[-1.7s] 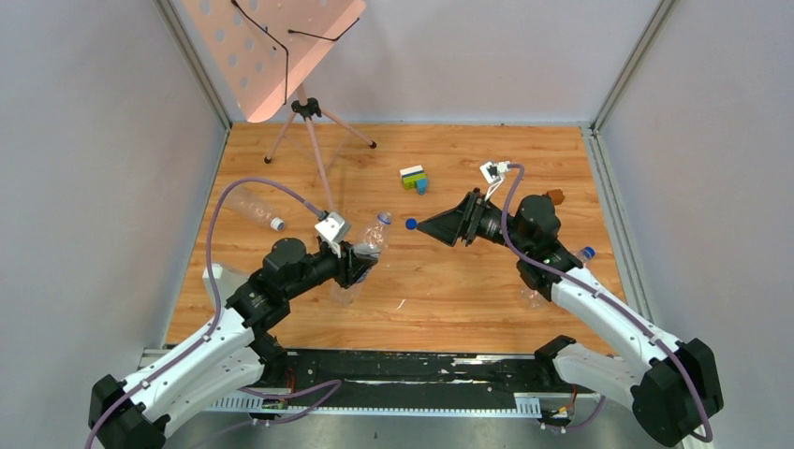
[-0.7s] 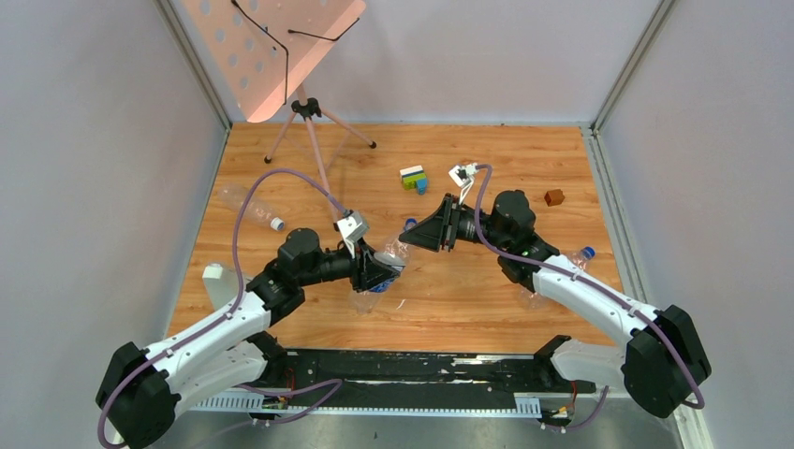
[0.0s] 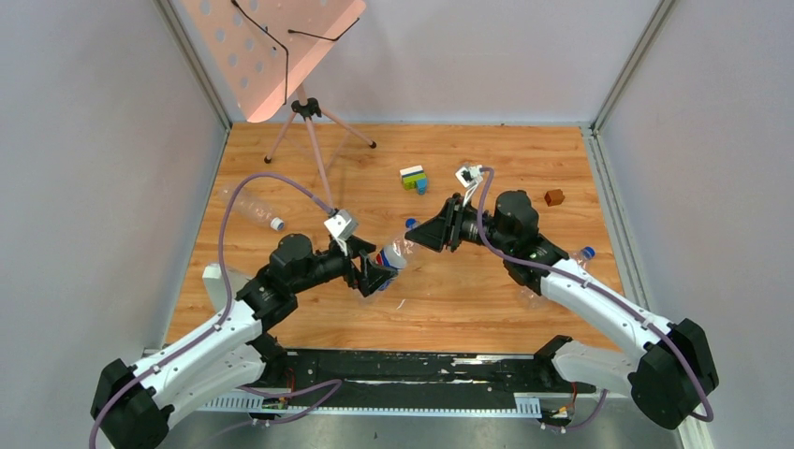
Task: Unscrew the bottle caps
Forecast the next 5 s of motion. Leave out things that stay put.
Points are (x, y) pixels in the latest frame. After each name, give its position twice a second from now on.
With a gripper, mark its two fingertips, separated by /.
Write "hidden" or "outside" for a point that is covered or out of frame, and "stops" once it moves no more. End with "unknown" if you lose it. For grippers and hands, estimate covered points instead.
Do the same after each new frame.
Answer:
clear bottle with blue label: (390, 263) (419, 220) (436, 196) stops
robot's left gripper: (376, 247)/(396, 269) (357, 244)/(382, 263) (342, 245)/(371, 260) (333, 247)/(364, 259) (331, 247)/(362, 259) (330, 248)/(361, 259) (330, 248)/(361, 259) (328, 247)/(359, 258) (312, 247)/(346, 250) (285, 248)/(321, 239) (270, 249)/(303, 234)
robot's right gripper: (406, 233)/(412, 230) (434, 192)/(446, 190) (440, 175)/(452, 174) (440, 174)/(453, 173) (441, 173)/(455, 172) (440, 173)/(457, 171) (436, 175)/(455, 173) (432, 178)/(456, 174) (430, 182)/(458, 177) (444, 195)/(474, 190) (449, 197)/(479, 193)

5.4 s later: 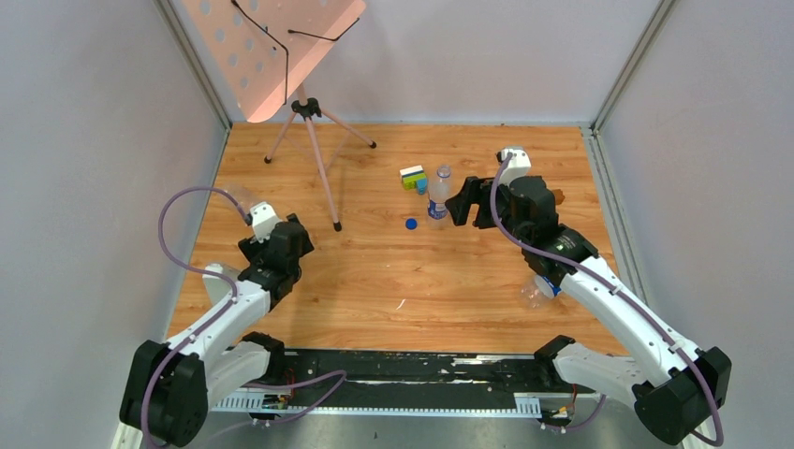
clear unlabelled bottle with white cap: (252, 207) (252, 207) (252, 207) hidden (269, 212) (311, 239) (343, 259) (351, 263) stops
robot's left gripper: (263, 253)/(294, 236) (261, 237)/(288, 217) (267, 232)/(289, 211) (273, 223)/(281, 214) (281, 232)/(288, 225) (318, 270)/(325, 263) (350, 297)/(358, 292) (350, 301)/(372, 290) (315, 283)/(346, 270) (275, 277)/(309, 262) (270, 275)/(305, 261)
robot's right gripper: (448, 202)/(478, 200) (446, 217)/(473, 214) (443, 225)/(469, 221) (443, 227)/(468, 224) (443, 228)/(468, 225) (440, 237)/(463, 232) (428, 253)/(449, 245) (405, 266)/(427, 253) (384, 270)/(410, 256) (351, 273)/(379, 262) (348, 282)/(367, 274)

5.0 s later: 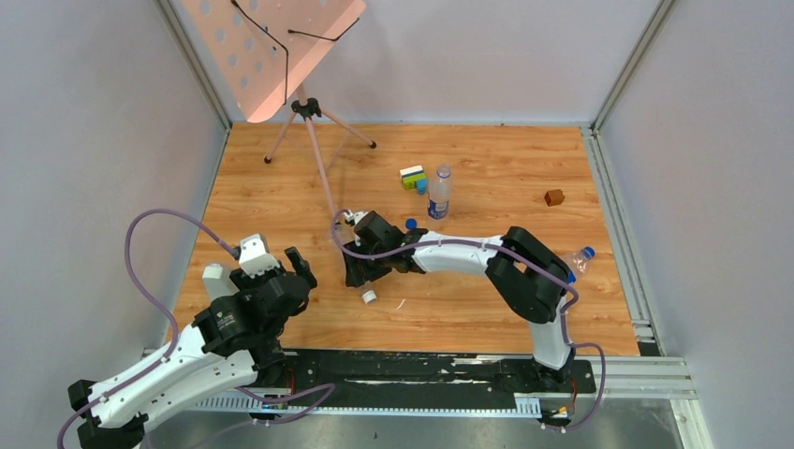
clear unlabelled bottle with white cap: (354, 262) (372, 268) (392, 294) (404, 300) (403, 291) (401, 278) (398, 262) (399, 256) (402, 258) (402, 276) (398, 282)
robot's left gripper: (271, 275)/(305, 261) (288, 259)/(325, 256) (332, 236)/(363, 259) (386, 276)/(401, 308) (391, 285)/(400, 307) (377, 272)/(389, 292) (373, 260)/(387, 278) (386, 258)/(399, 277) (383, 254)/(400, 281) (389, 259)/(408, 288) (401, 272)/(415, 292)
robot's right gripper: (350, 282)/(365, 275) (386, 299)/(394, 281) (418, 320)/(419, 300) (428, 315)/(425, 292) (428, 307)/(426, 283) (417, 295)/(427, 259) (419, 246)/(441, 238) (435, 226)/(443, 232) (434, 228)/(439, 232) (423, 238)/(433, 235) (418, 245)/(427, 239)

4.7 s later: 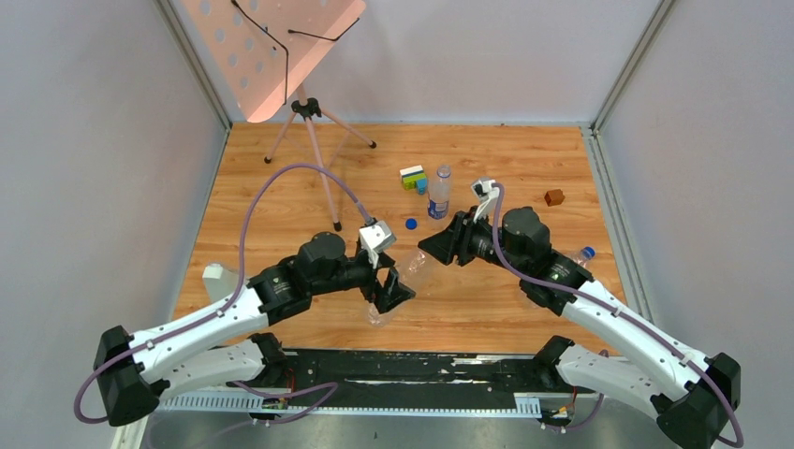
clear unlabelled bottle with white cap: (401, 285) (396, 281) (389, 273) (386, 273) (386, 274) (386, 279) (384, 282) (383, 284) (382, 285) (387, 279) (390, 276)
robot's left gripper: (395, 263)/(414, 292) (403, 275)/(411, 287) (390, 271)/(400, 285) (390, 270)/(400, 285) (390, 271)/(399, 287) (390, 265)/(406, 289) (395, 270)/(404, 284) (395, 277)/(403, 293) (393, 278)/(401, 294) (397, 270)/(407, 285) (397, 266)/(409, 279)
robot's right gripper: (420, 243)/(429, 240) (417, 244)/(426, 239) (425, 237)/(440, 233) (418, 244)/(428, 243) (416, 248)/(421, 247) (416, 252)/(421, 250) (417, 254)/(422, 251) (419, 269)/(422, 260) (419, 265)/(430, 250) (416, 243)/(429, 239) (406, 240)/(416, 239)

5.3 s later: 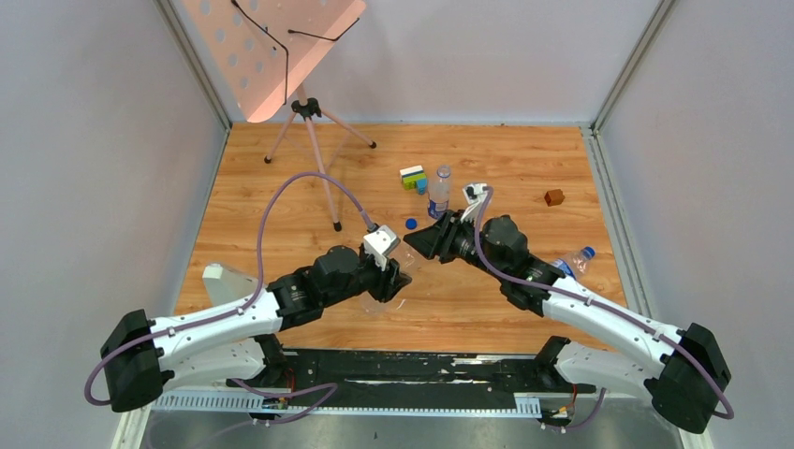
clear unlabelled bottle with white cap: (391, 275) (405, 278) (411, 297) (403, 282) (400, 278) (405, 280) (408, 279) (410, 275) (413, 270) stops
robot's left gripper: (399, 266)/(411, 278) (416, 268)/(426, 280) (425, 285)/(428, 300) (410, 269)/(420, 282) (405, 264)/(417, 276) (415, 266)/(425, 279) (429, 279)/(431, 296) (427, 263)/(435, 278) (424, 257)/(439, 270) (414, 252)/(430, 263) (412, 251)/(428, 262)
robot's right gripper: (405, 237)/(413, 236) (406, 233)/(411, 230) (408, 261)/(407, 251) (416, 233)/(426, 227) (411, 233)/(418, 232) (416, 233)/(420, 229) (429, 253)/(426, 243) (434, 211)/(443, 202) (415, 215)/(429, 214) stops

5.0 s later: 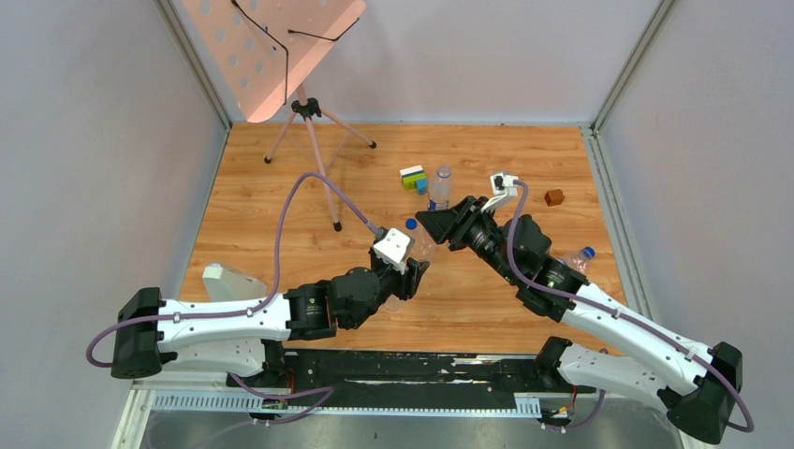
clear unlabelled bottle with white cap: (408, 267) (408, 267) (408, 283) (405, 291) (402, 260) (390, 266) (378, 272) (376, 273) (377, 274) (378, 279) (376, 289)
robot's left gripper: (412, 251)/(428, 262) (415, 249)/(428, 262) (426, 268)/(425, 283) (427, 290)/(418, 306) (413, 236)/(421, 252) (380, 265)/(387, 284) (383, 267)/(388, 287) (384, 268)/(388, 288) (384, 267)/(388, 287) (390, 270)/(393, 290) (387, 284)/(389, 304)
robot's right gripper: (419, 213)/(427, 214) (419, 217)/(425, 214) (417, 247)/(416, 235) (425, 276)/(419, 259) (436, 229)/(448, 210) (435, 244)/(445, 238) (424, 260)/(428, 258) (420, 264)/(422, 262) (421, 268)/(422, 267) (427, 276)/(428, 271) (423, 288)/(423, 278)

